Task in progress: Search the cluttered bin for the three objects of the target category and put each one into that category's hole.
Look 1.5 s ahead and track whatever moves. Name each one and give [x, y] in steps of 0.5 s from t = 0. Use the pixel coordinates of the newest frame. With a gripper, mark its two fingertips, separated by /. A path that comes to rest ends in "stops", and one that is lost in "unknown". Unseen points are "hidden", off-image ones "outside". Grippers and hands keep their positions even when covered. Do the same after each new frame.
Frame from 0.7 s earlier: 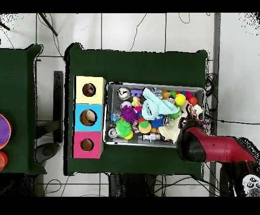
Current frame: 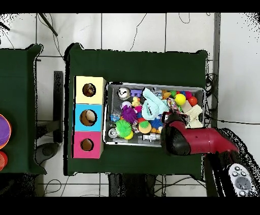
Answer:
multicolored floral cloth: [174, 107] [154, 106] [145, 107] [138, 107]
gripper: [186, 112]/[186, 112] [158, 107]/[158, 107] [145, 107]/[145, 107] [138, 109]/[138, 109]

